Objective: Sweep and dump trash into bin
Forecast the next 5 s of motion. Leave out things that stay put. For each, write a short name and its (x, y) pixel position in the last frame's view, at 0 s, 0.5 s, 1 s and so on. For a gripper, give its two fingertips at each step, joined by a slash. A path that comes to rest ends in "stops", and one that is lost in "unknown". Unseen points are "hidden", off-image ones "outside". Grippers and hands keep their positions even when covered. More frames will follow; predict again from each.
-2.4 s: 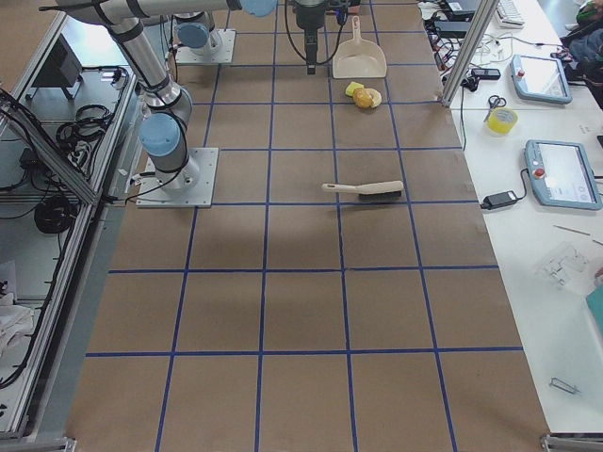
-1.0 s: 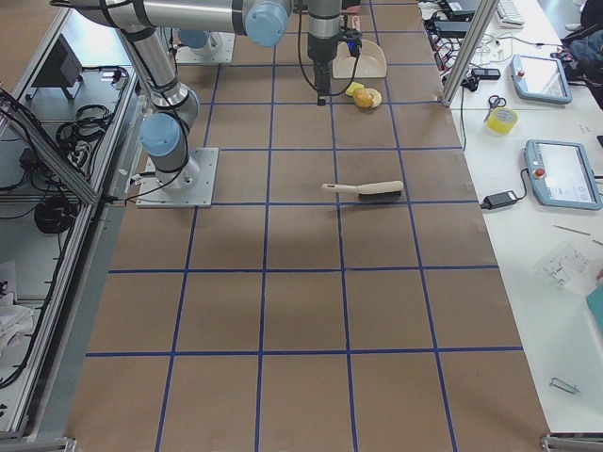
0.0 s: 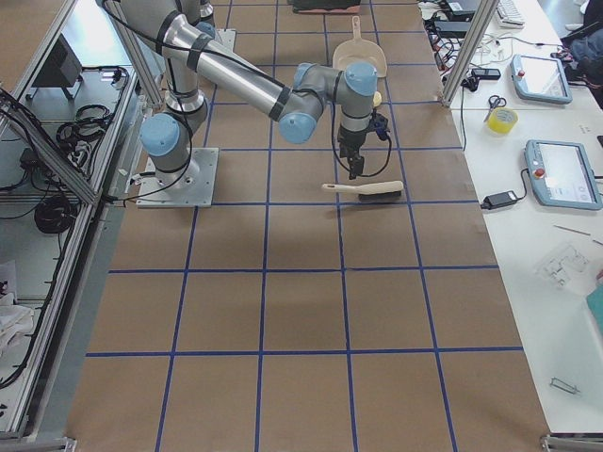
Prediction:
beige hand brush with black bristles: (367, 190) (367, 190) (367, 190) (367, 190) (367, 190) (367, 187) (369, 180) (370, 157) (363, 131) (360, 120) (358, 111)
robot's left gripper: outside/(325, 3) (356, 6)/(336, 7) (362, 7)/(342, 8) (365, 11)/(346, 12) (366, 15)/(347, 16) (367, 23)/(349, 24) (366, 27)/(348, 29) (363, 30)/(349, 31) stops
robot's right gripper: (343, 157)/(352, 177) (340, 176)/(348, 197) (335, 182)/(342, 203) (335, 184)/(341, 202) (335, 187)/(339, 200) (336, 190)/(338, 196) (339, 181)/(341, 187) (341, 153)/(342, 159) (335, 125)/(335, 130) (331, 111)/(331, 115) (329, 105)/(329, 109)

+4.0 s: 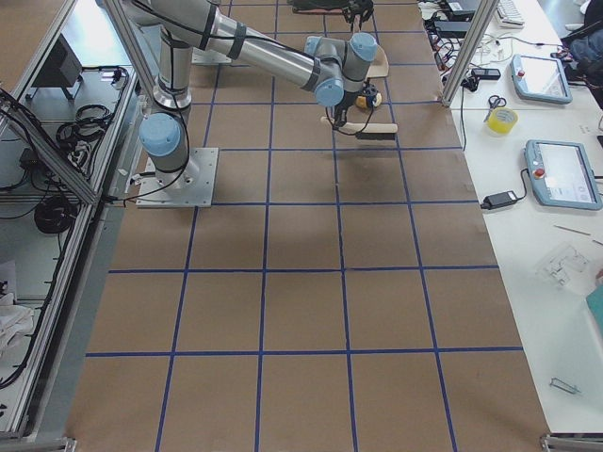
beige hand brush with black bristles: (363, 129) (360, 120) (357, 111) (355, 101) (353, 87) (350, 74) (345, 62) (343, 60) (349, 81) (355, 102) (360, 127)
beige dustpan: (361, 56) (361, 56) (361, 56) (361, 57) (361, 57) (361, 57) (361, 57) (361, 57) (356, 47) (351, 37) (348, 29)
orange-brown food lump: (363, 98) (363, 97) (363, 95) (362, 91) (361, 79) (360, 68) (361, 58) (361, 58) hidden hidden hidden
pale curved bread piece: (374, 97) (374, 96) (374, 96) (374, 93) (373, 81) (374, 71) (375, 64) (375, 64) hidden hidden hidden
robot's left gripper: (360, 31)/(353, 32) (359, 32)/(353, 32) (359, 31)/(353, 31) (360, 31)/(353, 32) (360, 31)/(354, 32) (361, 31)/(354, 32) (361, 31)/(354, 32) (361, 31)/(354, 31) (362, 28)/(355, 29) (363, 18)/(356, 18) outside
robot's right gripper: (335, 124)/(335, 129) (331, 110)/(331, 115) (329, 104)/(329, 109) (328, 96)/(328, 101) (328, 84)/(327, 88) (325, 68)/(323, 72) (320, 52)/(319, 57) (319, 52)/(318, 56) (322, 57)/(321, 61) (327, 83)/(326, 87) (329, 123)/(329, 129)

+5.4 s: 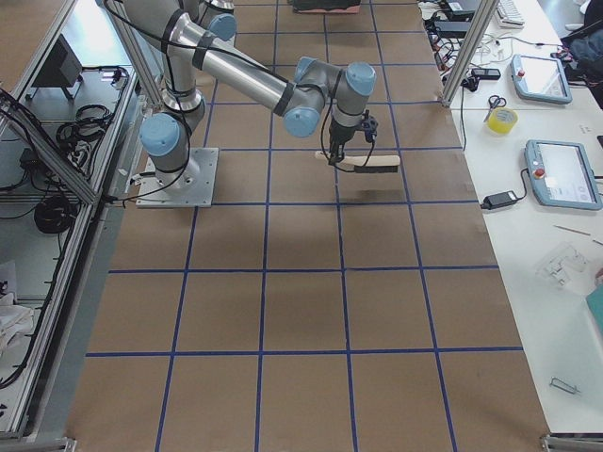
beige hand brush with black bristles: (363, 162) (363, 176) (364, 186) stops
robot's right gripper: (331, 158)/(331, 164) (332, 177)/(332, 184) (334, 185)/(334, 191) (334, 187)/(334, 193) (334, 185)/(335, 194) (333, 170)/(335, 191) (325, 133)/(326, 154) (323, 96)/(323, 115) (319, 68)/(320, 88) stops

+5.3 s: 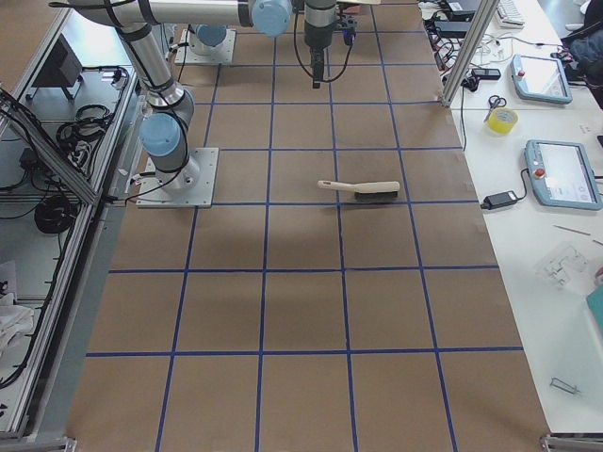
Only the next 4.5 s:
beige dustpan: hidden (364, 24) (361, 36) (357, 50) stops
robot's left gripper: outside outside (365, 16)/(358, 16) (364, 25)/(357, 25) (365, 28)/(358, 27) (368, 28)/(359, 28) (372, 20)/(357, 21) (372, 4)/(357, 9) outside outside

